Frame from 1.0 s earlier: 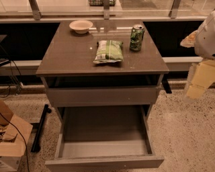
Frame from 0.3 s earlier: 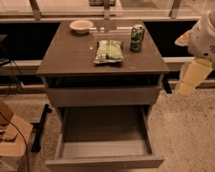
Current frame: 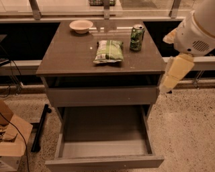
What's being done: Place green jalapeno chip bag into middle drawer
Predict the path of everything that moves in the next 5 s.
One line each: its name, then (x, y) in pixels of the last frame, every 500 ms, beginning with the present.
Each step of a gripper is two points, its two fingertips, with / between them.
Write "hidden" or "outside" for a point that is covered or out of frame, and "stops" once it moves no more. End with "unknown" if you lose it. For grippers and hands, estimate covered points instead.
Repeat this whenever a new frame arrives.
green jalapeno chip bag: (109, 52) (109, 52) (109, 52) (109, 52) (109, 52) (109, 52) (108, 51) (108, 51) (109, 51) (105, 48) (98, 53)
robot gripper with yellow fingers: (164, 90)/(162, 83) (150, 81)/(149, 73) (143, 76)/(142, 68) (131, 74)/(130, 67) (119, 70)/(119, 63) (112, 66)/(112, 60) (109, 64)/(110, 58) (107, 62)/(108, 56) (107, 59)/(108, 54) (108, 56)/(108, 49) (106, 62)/(105, 51)

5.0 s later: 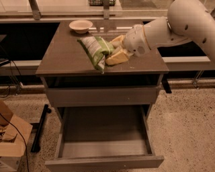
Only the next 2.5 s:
green jalapeno chip bag: (98, 53) (102, 81) (107, 110) (105, 120) (104, 123) (108, 126)
robot gripper with yellow fingers: (106, 62)/(105, 51) (111, 89)/(109, 77) (112, 116)/(113, 106) (110, 126)/(110, 117) (108, 128)/(109, 119) (112, 130)/(113, 123)

